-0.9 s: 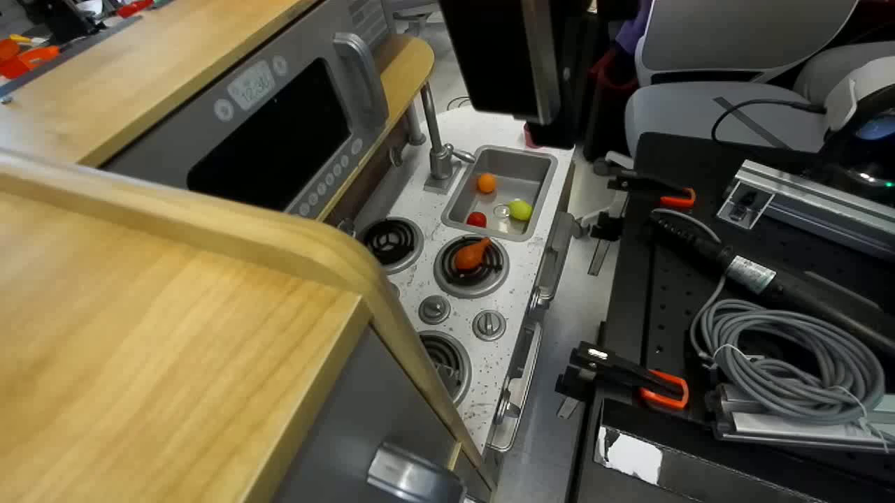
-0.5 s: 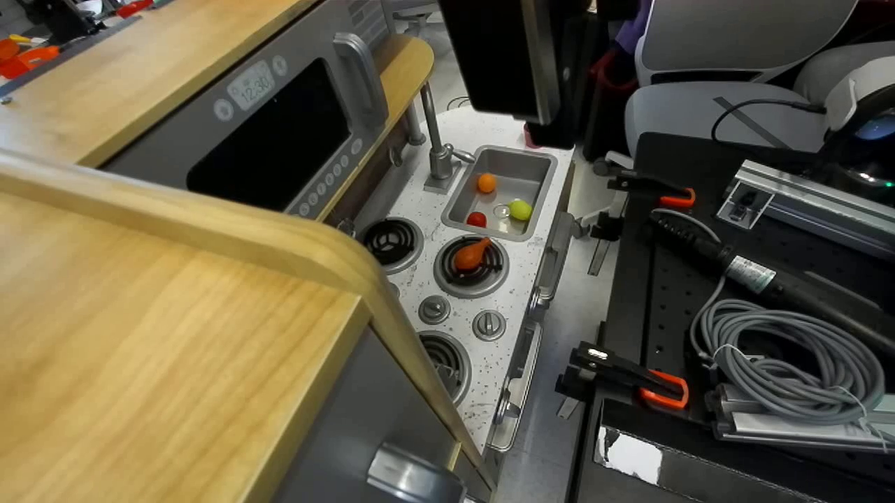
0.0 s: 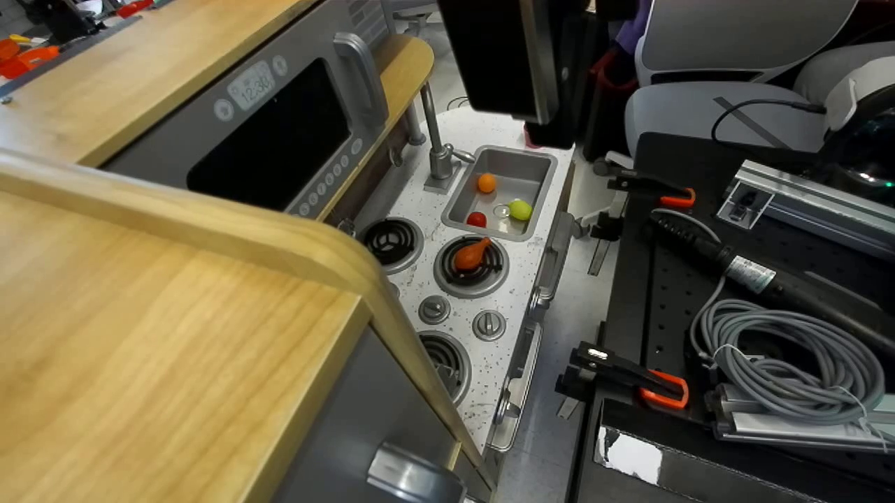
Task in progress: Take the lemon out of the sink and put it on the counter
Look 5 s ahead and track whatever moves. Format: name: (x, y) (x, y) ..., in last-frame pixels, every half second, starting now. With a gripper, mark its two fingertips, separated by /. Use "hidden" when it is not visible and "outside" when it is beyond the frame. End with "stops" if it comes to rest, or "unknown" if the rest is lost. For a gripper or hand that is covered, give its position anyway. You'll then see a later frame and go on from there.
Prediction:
gripper: (616, 21)/(556, 137) (584, 28)/(532, 118) (616, 39)/(586, 94) (633, 100)/(611, 142) (621, 132)/(602, 172) (602, 141)/(582, 177) (582, 147)/(562, 180) (551, 156)/(532, 188) (535, 165)/(517, 196) (523, 190)/(506, 220) (524, 200)/(508, 230)

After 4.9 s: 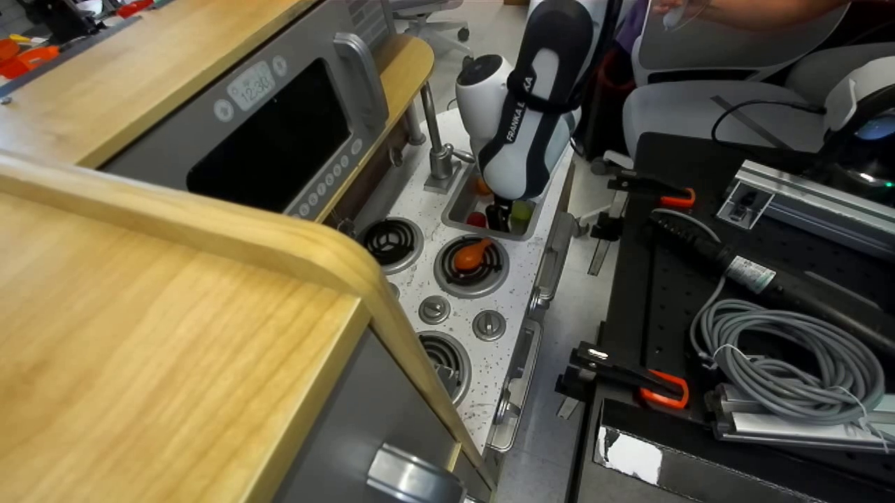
yellow-green lemon: (520, 210) (518, 213) (524, 198) (515, 145) (519, 92) (530, 93) (524, 107) (512, 115) (501, 128) (498, 133) (498, 134)
gripper: (524, 199)/(507, 230) (520, 209)/(508, 229) (525, 196)/(516, 209) (514, 141)/(503, 154) (520, 90)/(506, 102) (538, 87)/(523, 98) (533, 107)/(516, 116) (520, 114)/(504, 122) (510, 127)/(494, 134) (503, 133)/(485, 142) (502, 117)/(469, 135)

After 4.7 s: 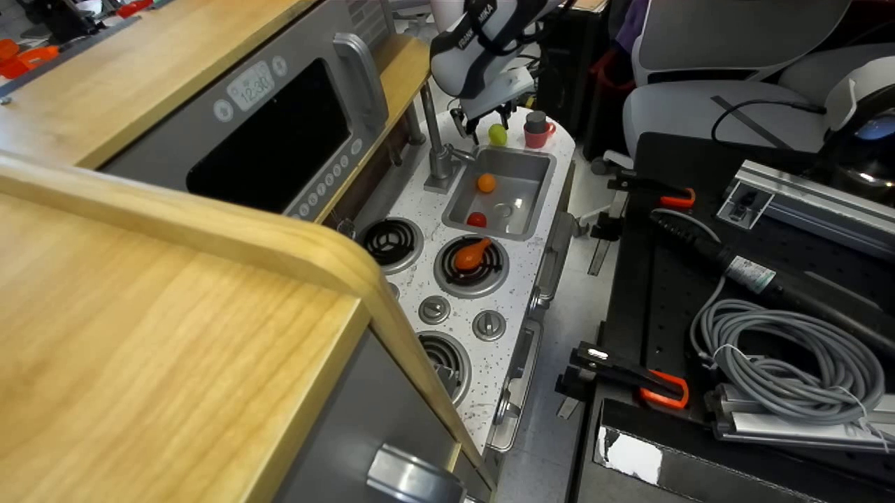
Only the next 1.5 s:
gripper: (505, 127)/(478, 141) (496, 104)/(462, 122) (515, 91)/(479, 110) (534, 76)/(496, 97)

